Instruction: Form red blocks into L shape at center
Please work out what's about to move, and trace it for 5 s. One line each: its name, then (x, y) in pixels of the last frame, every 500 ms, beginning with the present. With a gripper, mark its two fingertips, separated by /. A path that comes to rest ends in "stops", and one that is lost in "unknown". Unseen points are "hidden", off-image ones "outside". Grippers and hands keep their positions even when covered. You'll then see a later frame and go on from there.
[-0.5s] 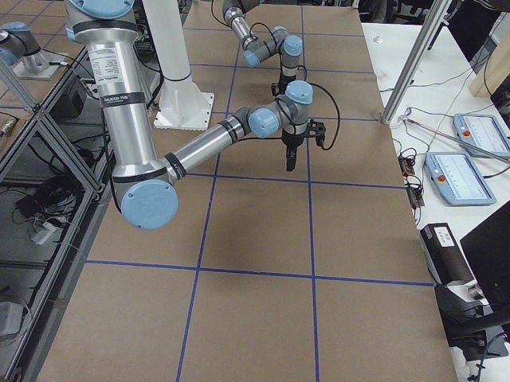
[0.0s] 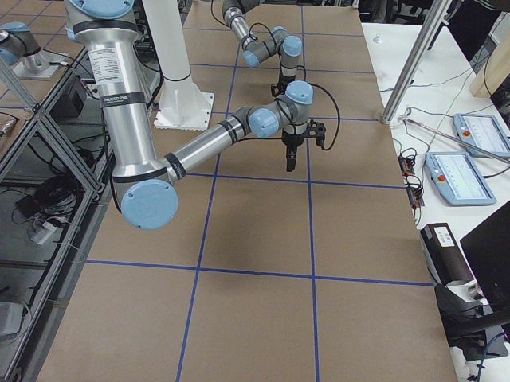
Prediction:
robot's left gripper: (278, 102)/(287, 103) (277, 102)/(287, 104) (277, 102)/(286, 104) (274, 101)/(290, 103) (274, 100)/(291, 102) (269, 89)/(286, 93) (255, 61)/(268, 68) (260, 35)/(266, 44) (270, 15)/(270, 23) (276, 4)/(276, 11) (277, 2)/(276, 10)
robot's right gripper: (289, 152)/(289, 170) (289, 152)/(289, 170) (289, 152)/(289, 170) (289, 152)/(289, 170) (289, 152)/(289, 170) (289, 152)/(289, 170) (289, 153)/(289, 171) (289, 154)/(289, 172) (291, 164)/(291, 183) (297, 193)/(300, 216) (301, 206)/(305, 232)

